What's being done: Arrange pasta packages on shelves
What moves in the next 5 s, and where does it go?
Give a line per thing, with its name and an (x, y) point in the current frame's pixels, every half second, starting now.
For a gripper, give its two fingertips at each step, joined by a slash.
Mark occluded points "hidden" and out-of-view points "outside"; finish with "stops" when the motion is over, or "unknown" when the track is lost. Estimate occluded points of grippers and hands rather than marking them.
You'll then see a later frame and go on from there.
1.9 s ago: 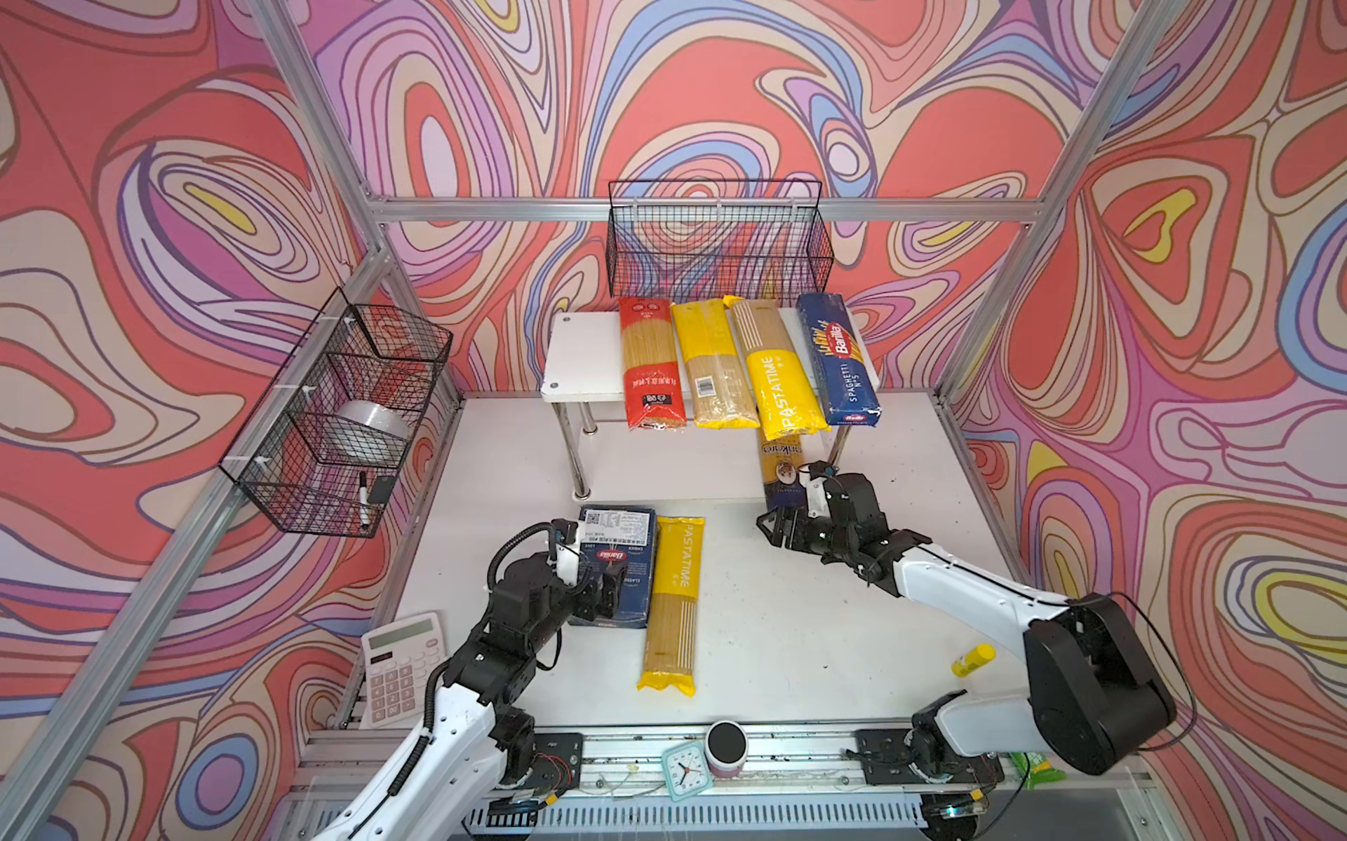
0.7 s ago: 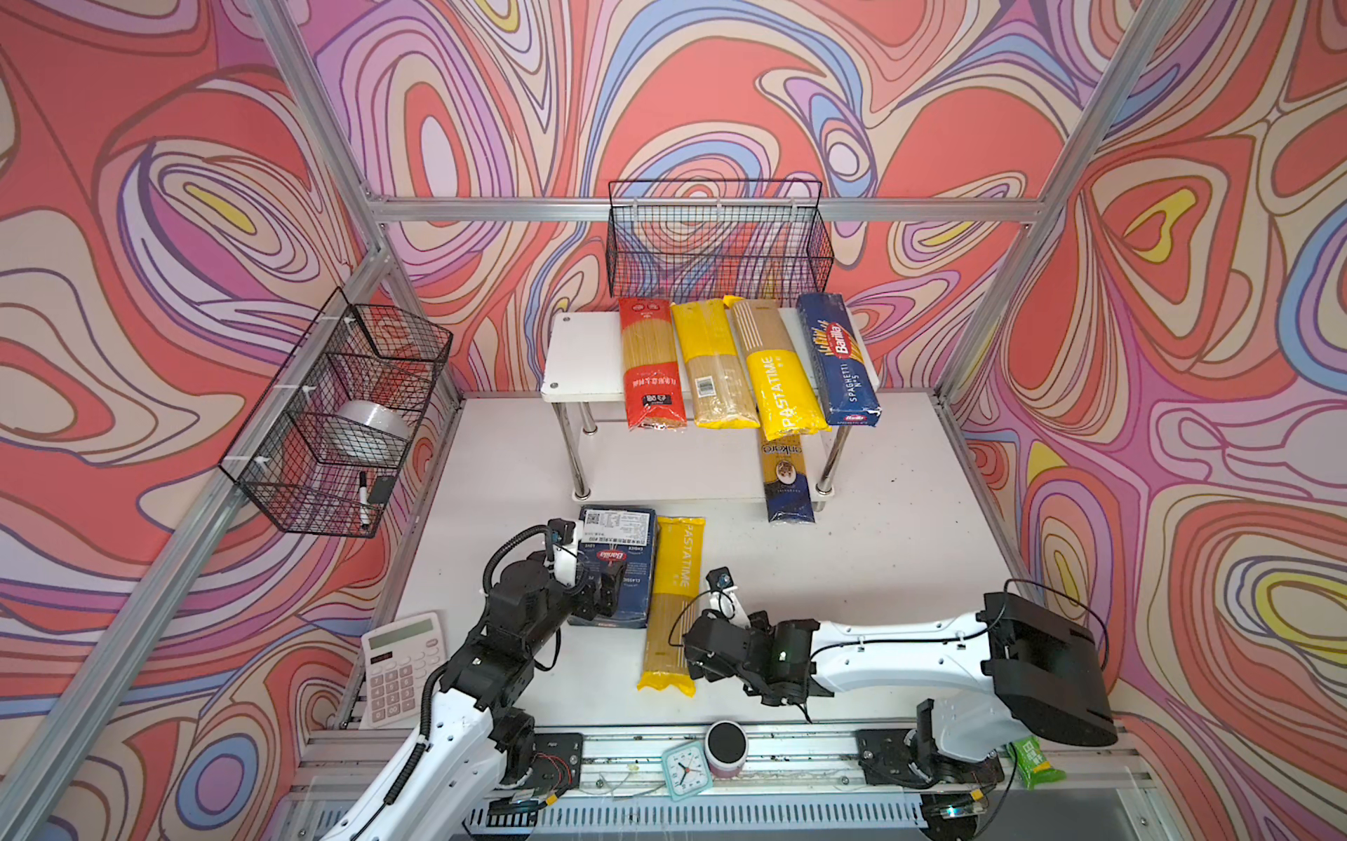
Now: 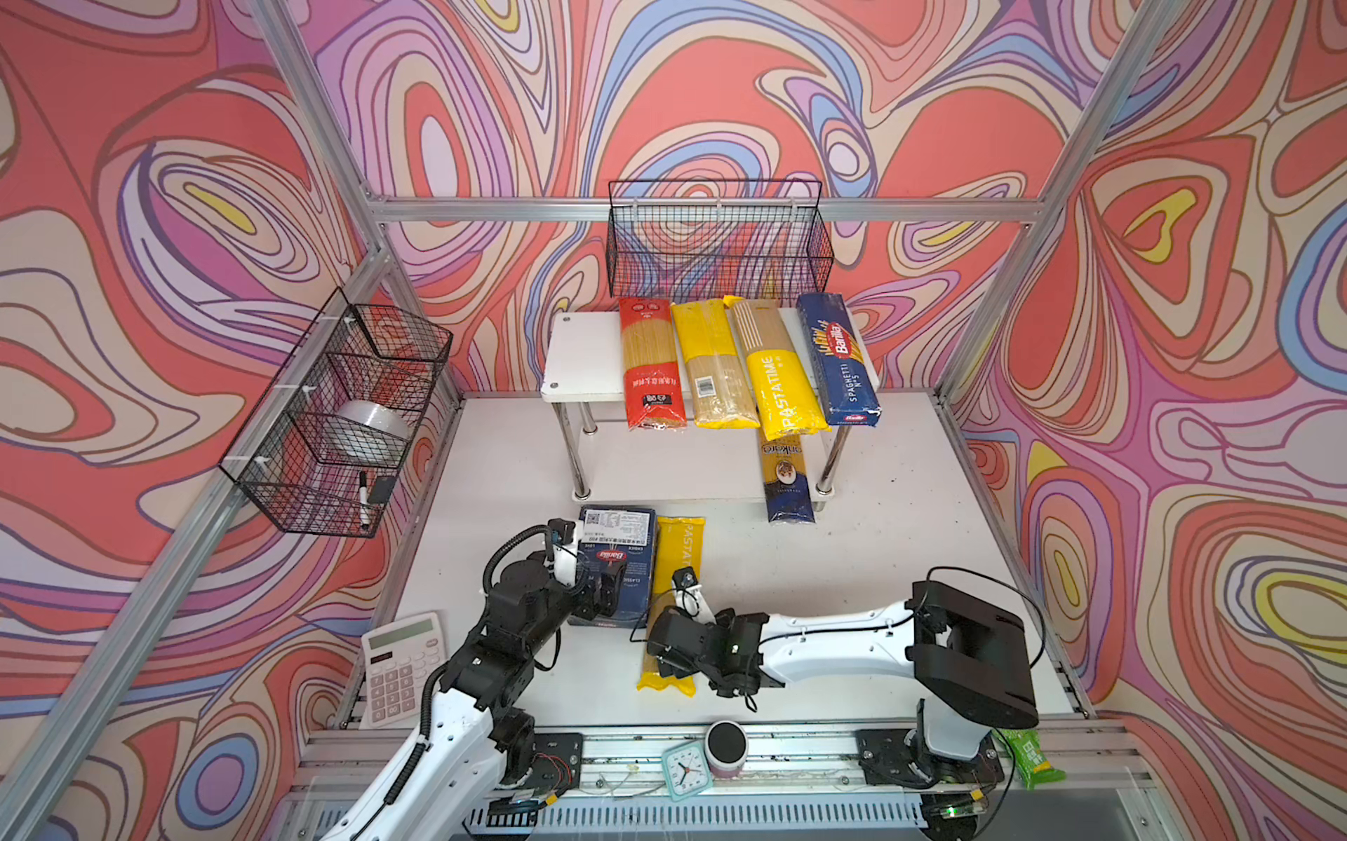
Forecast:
yellow spaghetti bag: (673, 603) (686, 603) (697, 603) (697, 603) (697, 603) (698, 603) (700, 601) (704, 600) (707, 600) (711, 591) (732, 572)
robot's right gripper: (660, 642)/(709, 624) (689, 644)/(738, 630) (713, 630)/(762, 613) (684, 641)/(731, 621) (676, 645)/(724, 628) (685, 641)/(730, 630) (696, 639)/(727, 631) (702, 635)/(719, 630) (711, 632)/(722, 628) (722, 625)/(731, 621) (743, 612)/(753, 608)

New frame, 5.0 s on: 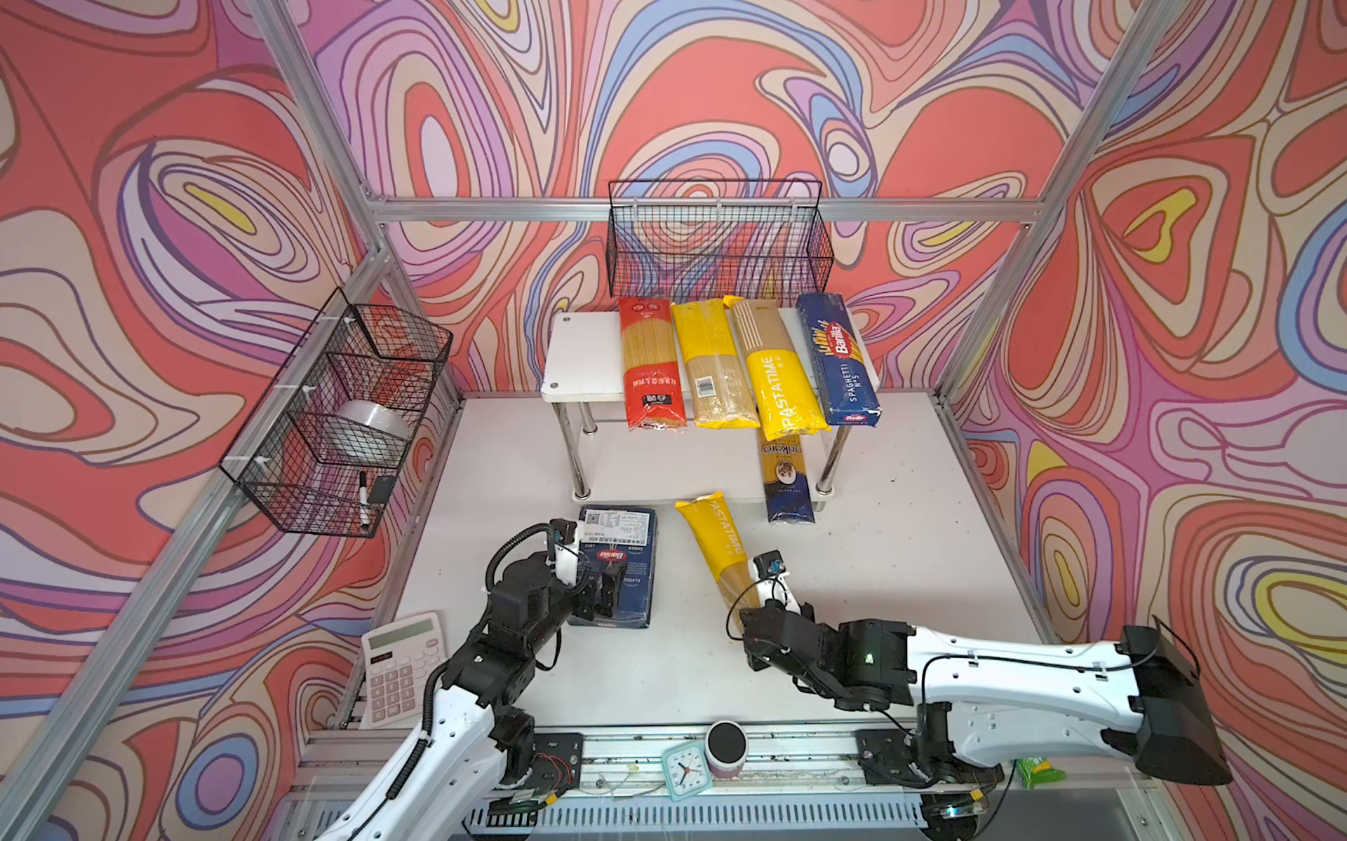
yellow spaghetti bag: (732, 572) (741, 536) (736, 516) (730, 496) (727, 476) (729, 458) stops
robot's right gripper: (743, 612)/(753, 608) (749, 579)/(760, 576) (742, 555)/(751, 553) (734, 538)/(744, 537) (731, 521)/(741, 520) (732, 503)/(741, 503) (725, 491)/(734, 491) (726, 484)/(734, 484) (729, 486)/(744, 488) (731, 483)/(758, 487) (726, 551)/(755, 550)

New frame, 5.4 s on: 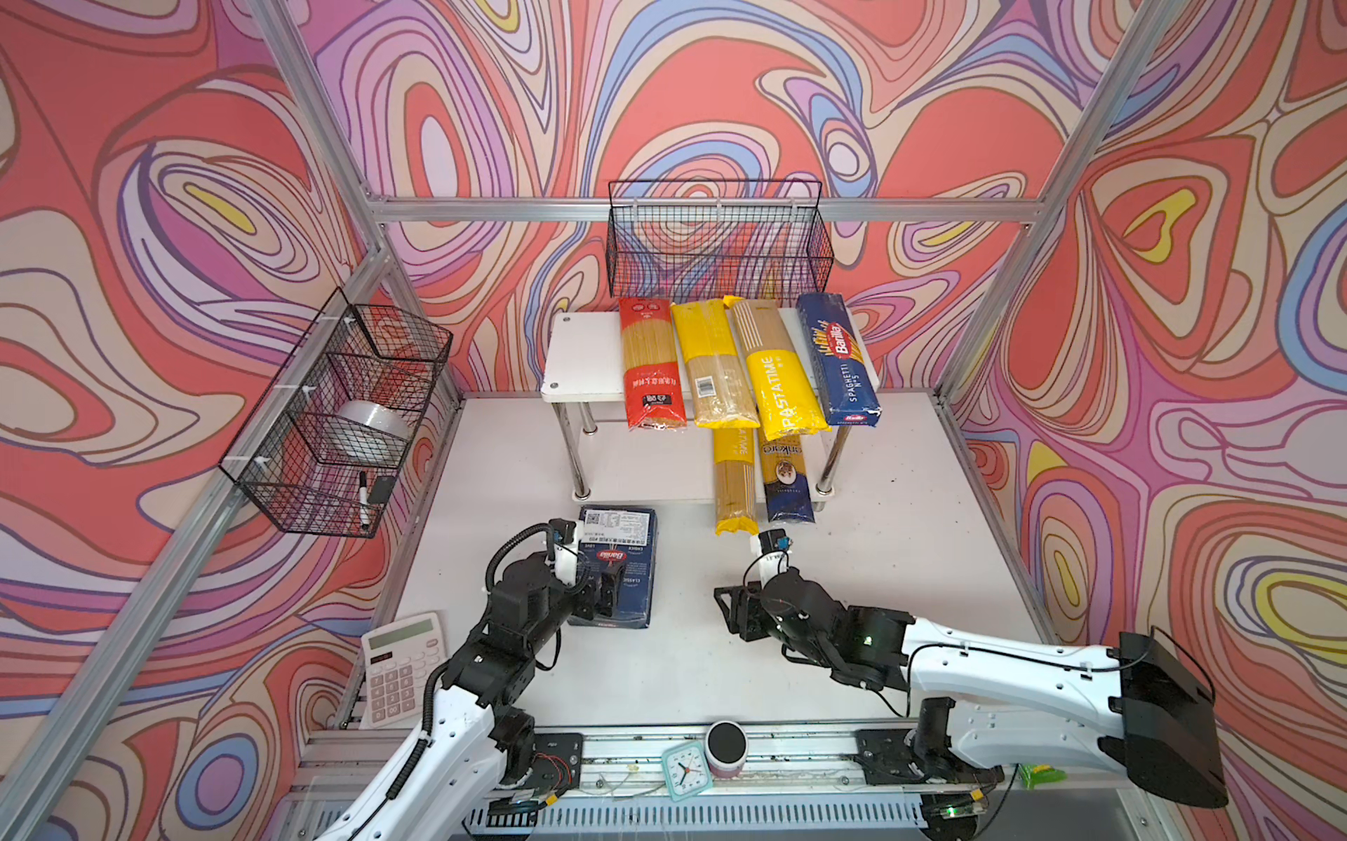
blue Barilla pasta box: (615, 566) (615, 566) (615, 566) (615, 566) (615, 566) (615, 566) (615, 566) (615, 566) (624, 566) (645, 570) (648, 572)
robot's left gripper: (572, 549)/(623, 563) (568, 550)/(620, 562) (561, 553)/(614, 561) (538, 565)/(594, 557) (536, 575)/(592, 565) (545, 578)/(600, 568) (557, 577)/(610, 568) (568, 560)/(620, 555) (592, 536)/(641, 535) (628, 528)/(674, 539) (626, 529)/(673, 541)
robot's right gripper: (715, 593)/(745, 586) (716, 608)/(745, 600) (734, 620)/(765, 611) (724, 623)/(756, 612) (722, 623)/(755, 612) (720, 620)/(752, 609) (724, 616)/(756, 605) (728, 617)/(760, 606) (736, 617)/(768, 607) (748, 620)/(781, 611) (760, 622)/(795, 613)

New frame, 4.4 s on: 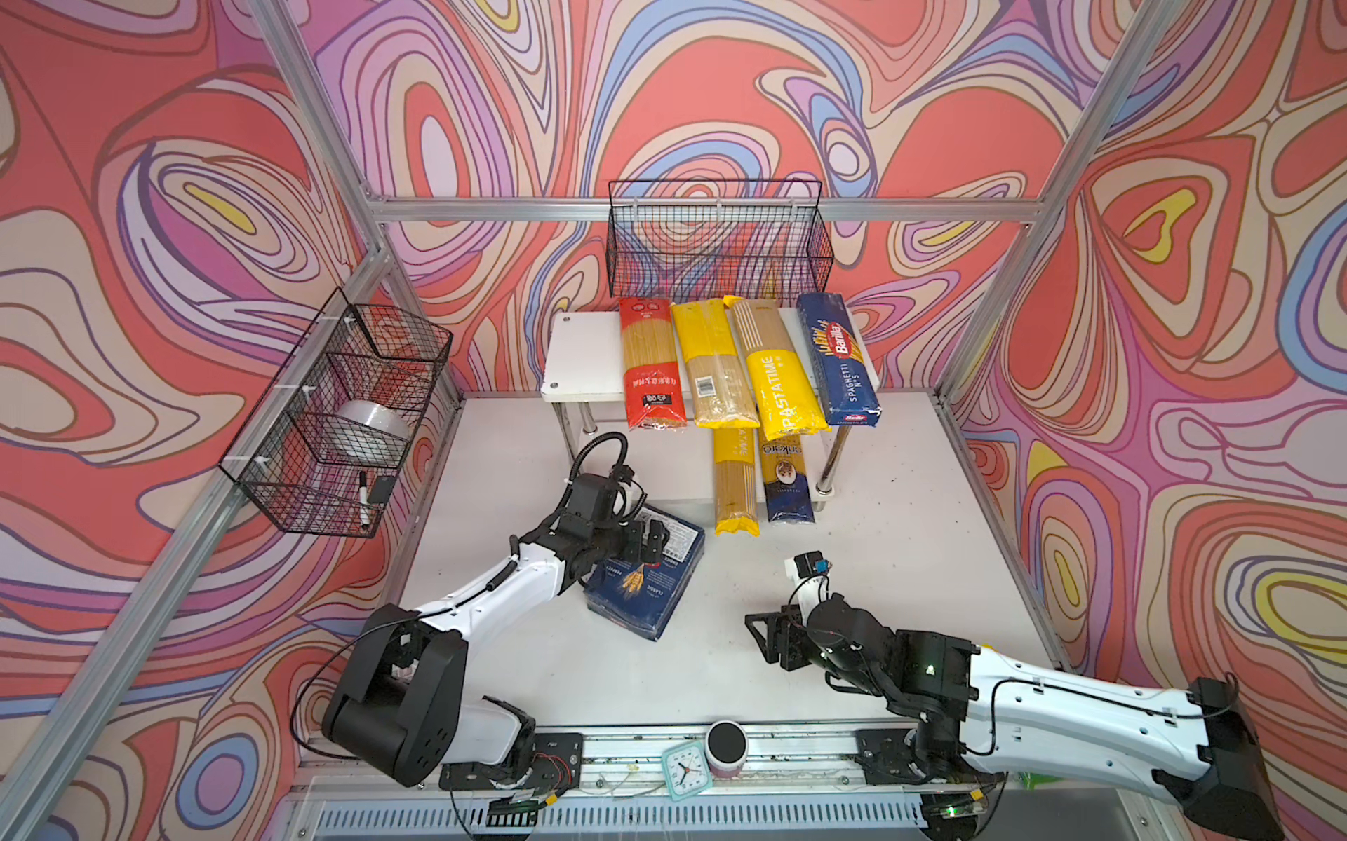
robot's left gripper: (622, 528)/(668, 536) (634, 529)/(680, 543) (578, 553)/(632, 558) (606, 545)/(656, 552) (634, 523)/(680, 537) (659, 536)/(700, 559) (580, 566)/(633, 571) (567, 623)/(618, 614) (580, 621)/(627, 612) (591, 611)/(637, 603) (595, 605)/(641, 600)
robot's right gripper: (747, 619)/(779, 610) (759, 623)/(793, 614) (745, 609)/(786, 593) (754, 607)/(795, 592) (757, 617)/(798, 603) (754, 627)/(796, 612) (736, 603)/(781, 586) (695, 579)/(736, 557) (689, 562)/(729, 542) (689, 567)/(728, 550) (679, 570)/(716, 554)

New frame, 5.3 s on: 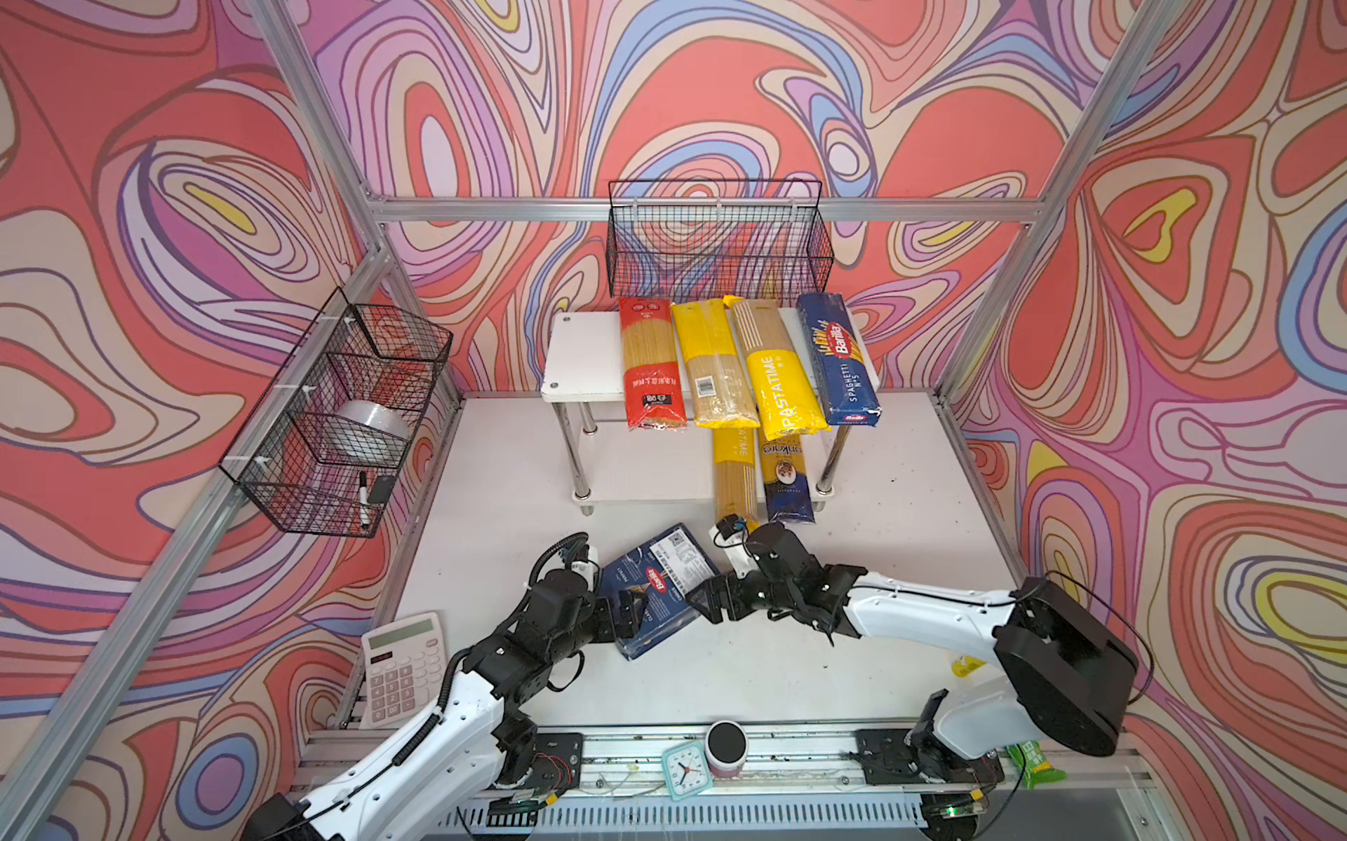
blue Barilla pasta box: (657, 591) (656, 599) (655, 599) (655, 599) (657, 597) (659, 597) (657, 597) (655, 594) (657, 582) (660, 567) (665, 555)
robot's left gripper: (600, 601)/(646, 598) (588, 596)/(637, 591) (587, 621)/(632, 613) (600, 628)/(643, 621) (606, 623)/(653, 619) (606, 610)/(653, 610) (606, 606)/(653, 607) (606, 600)/(654, 602) (606, 586)/(656, 590) (606, 575)/(657, 580) (608, 565)/(660, 572)
robot's right gripper: (686, 600)/(719, 583) (705, 614)/(742, 598) (687, 617)/(719, 600) (684, 614)/(712, 599) (682, 612)/(710, 598) (682, 616)/(708, 602) (685, 617)/(710, 603) (681, 604)/(706, 590) (680, 594)/(706, 579) (679, 579)/(705, 564) (679, 565)/(706, 549)

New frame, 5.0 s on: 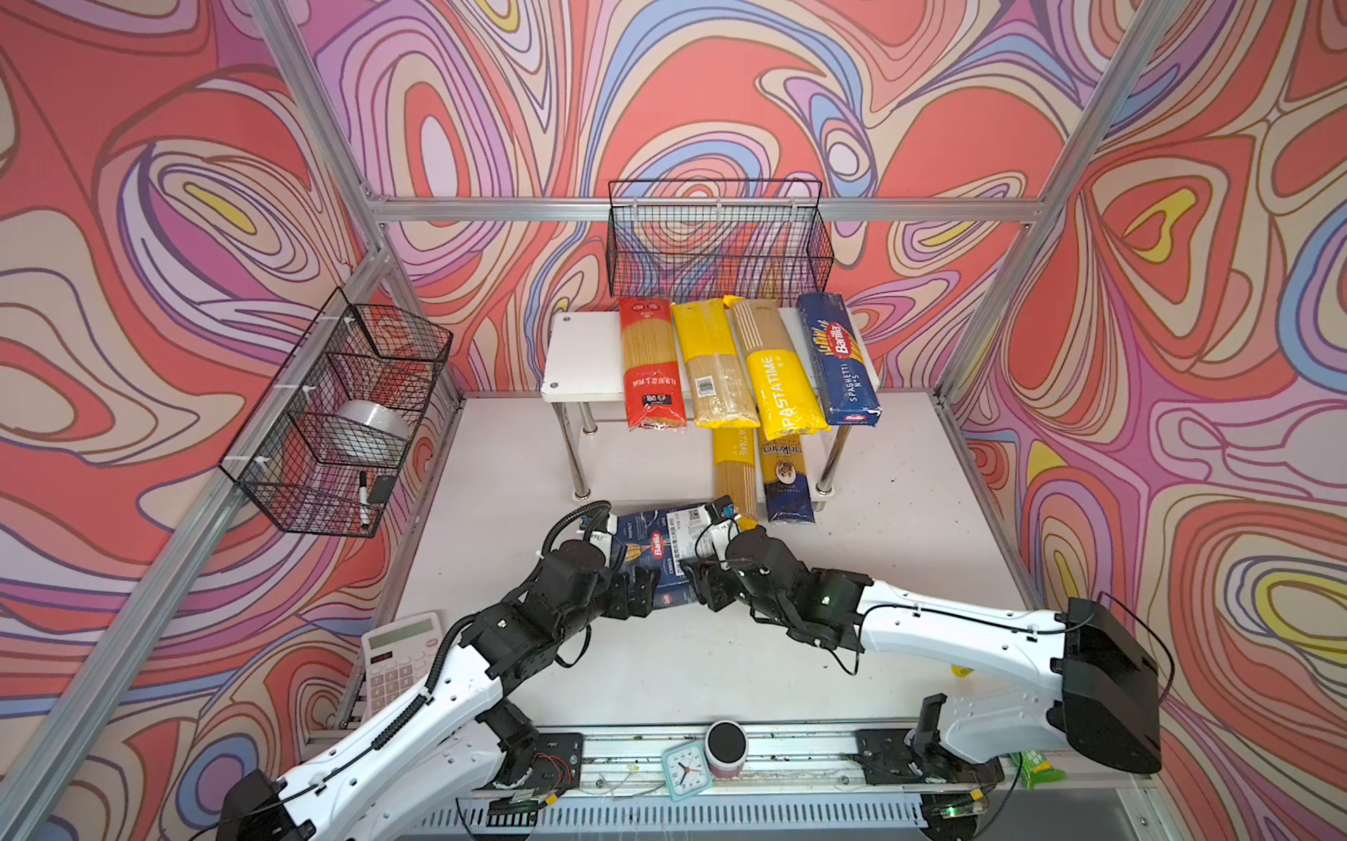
blue Barilla pasta box: (665, 555) (669, 534) (671, 521) (665, 507) (653, 488) (646, 467) (648, 461) (651, 464) stops
robot's left gripper: (608, 565)/(660, 572) (610, 541)/(664, 550) (610, 529)/(664, 540) (613, 512)/(668, 526) (612, 495)/(666, 507) (605, 469)/(660, 478) (604, 468)/(657, 476) (606, 463)/(659, 469) (604, 458)/(657, 465) (588, 487)/(643, 493) (577, 516)/(633, 522)
robot's right gripper: (679, 565)/(706, 549) (678, 547)/(706, 533) (674, 537)/(702, 523) (675, 523)/(703, 511) (671, 506)/(698, 495) (660, 483)/(689, 474) (659, 467)/(688, 460) (660, 460)/(693, 453) (659, 455)/(694, 450) (640, 484)/(674, 474) (639, 518)/(667, 506)

